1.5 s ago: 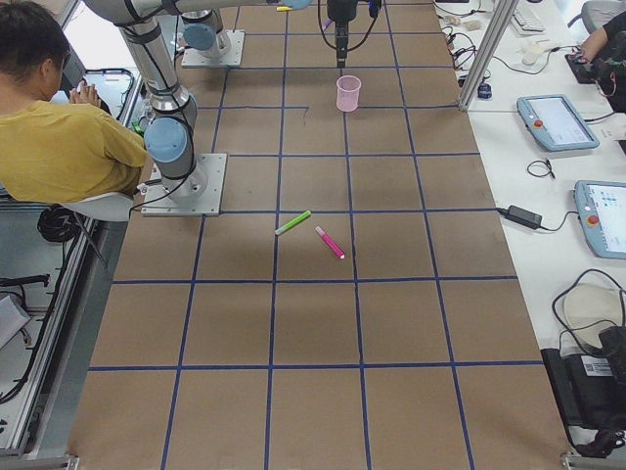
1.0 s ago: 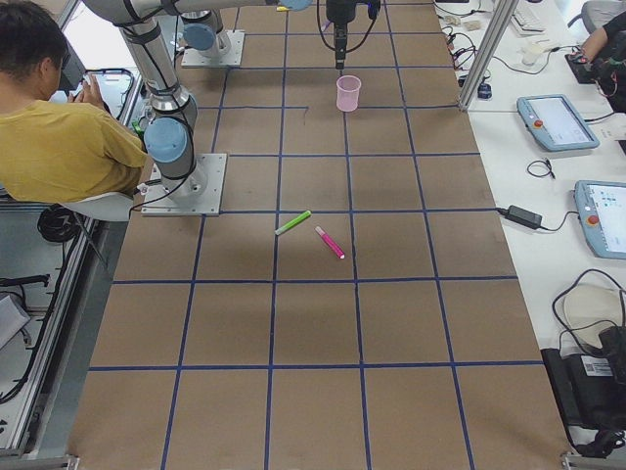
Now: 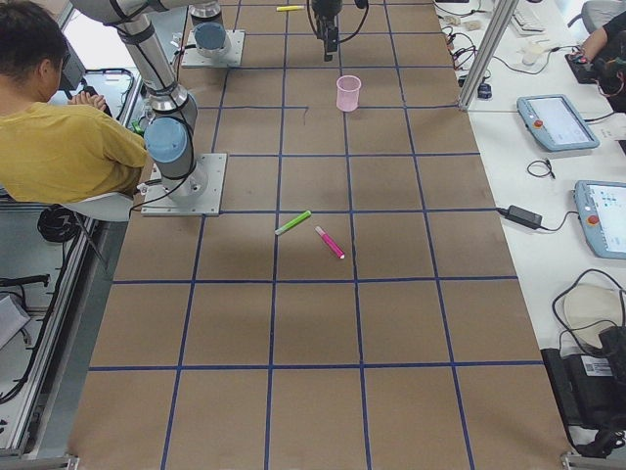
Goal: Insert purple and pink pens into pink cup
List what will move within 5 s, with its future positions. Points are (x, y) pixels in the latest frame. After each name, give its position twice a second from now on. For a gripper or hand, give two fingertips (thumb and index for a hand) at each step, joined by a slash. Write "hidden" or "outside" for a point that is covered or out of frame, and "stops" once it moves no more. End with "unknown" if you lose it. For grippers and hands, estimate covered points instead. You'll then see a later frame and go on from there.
pink pen: (330, 242) (330, 242) (330, 242) (330, 242) (330, 242) (330, 242) (330, 242) (330, 242) (330, 242) (332, 241) (337, 221)
purple pen: hidden hidden hidden hidden (328, 23) (328, 23) (328, 23) (328, 23) (329, 20) (333, 10) (335, 5)
hand (person in yellow) on the left: (74, 97)/(84, 92) (75, 96)/(86, 91) (75, 95)/(88, 90) (74, 94)/(86, 87) (69, 91)/(78, 82) (71, 94)/(81, 87) (74, 98)/(84, 92) (75, 100)/(86, 95) outside outside (110, 121)/(120, 120)
robot's left gripper: outside outside outside (327, 9)/(339, 13) (324, 17)/(335, 20) (324, 19)/(334, 22) (325, 20)/(334, 23) (328, 21)/(334, 23) (332, 21)/(334, 22) (337, 11)/(339, 11) outside
robot's right gripper: (321, 40)/(328, 60) (314, 42)/(330, 61) (318, 74)/(342, 91) (315, 126)/(345, 141) (316, 188)/(348, 191) (327, 229)/(353, 216) (326, 248)/(349, 233) (324, 252)/(345, 237) (324, 253)/(341, 241) (331, 248)/(335, 246) (338, 233)/(343, 231)

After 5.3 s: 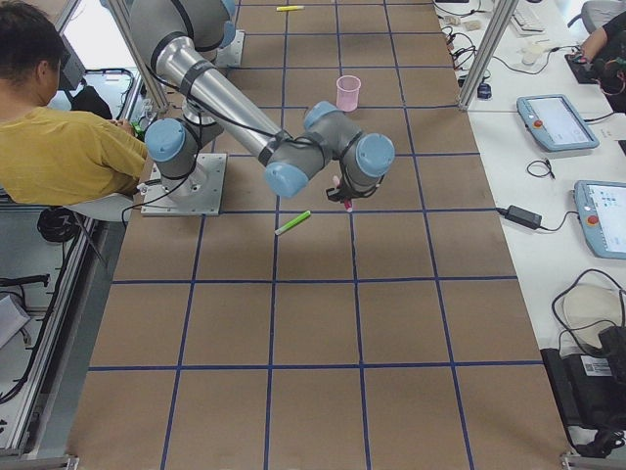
pink pen: (342, 194) (342, 146) (342, 99) (341, 75) (339, 71) (340, 74) (342, 78) (343, 82) (346, 92) stops
robot's left gripper: outside outside outside outside outside outside outside outside outside (369, 2)/(372, 2) (373, 22)/(375, 22)
robot's right gripper: (342, 199)/(347, 198) (342, 138)/(348, 138) (340, 95)/(345, 95) (341, 77)/(346, 77) (338, 76)/(343, 76) (343, 74)/(347, 73) (341, 77)/(345, 77) (340, 78)/(346, 77) (337, 76)/(355, 75) (349, 71)/(367, 71) (351, 63)/(369, 67)

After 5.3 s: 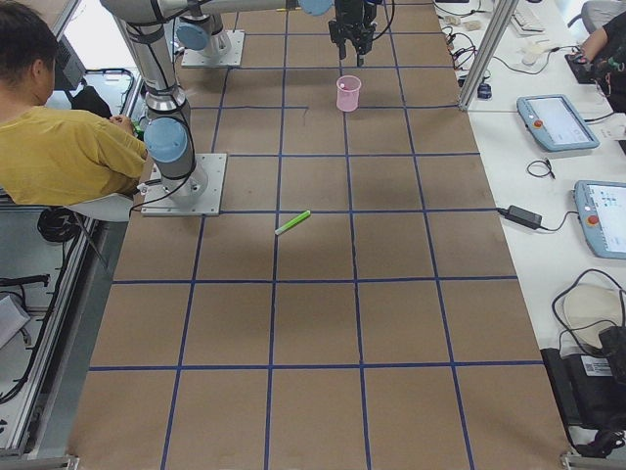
purple pen: hidden (360, 59) (360, 62) (356, 66) (351, 70) (346, 74) (345, 78) (347, 83) (349, 88) stops
hand (person in yellow) on the left: (111, 119)/(118, 117) (111, 119)/(119, 117) (111, 119)/(119, 117) (110, 119)/(118, 117) (111, 120)/(118, 117) (112, 120)/(120, 117) (112, 121)/(120, 117) (112, 121)/(120, 118) (112, 121)/(119, 118) (94, 111)/(99, 104) (73, 98)/(74, 87)
robot's left gripper: (369, 34)/(372, 34) (364, 46)/(368, 46) (362, 52)/(365, 52) (358, 52)/(361, 52) (351, 56)/(354, 56) (347, 59)/(350, 60) (347, 61)/(350, 62) (343, 59)/(354, 61) (341, 50)/(359, 55) (343, 28)/(356, 37) outside/(342, 9)
robot's right gripper: (344, 59)/(360, 65) (340, 53)/(356, 63) (344, 49)/(357, 62) (346, 48)/(352, 64) (345, 42)/(346, 60) stops

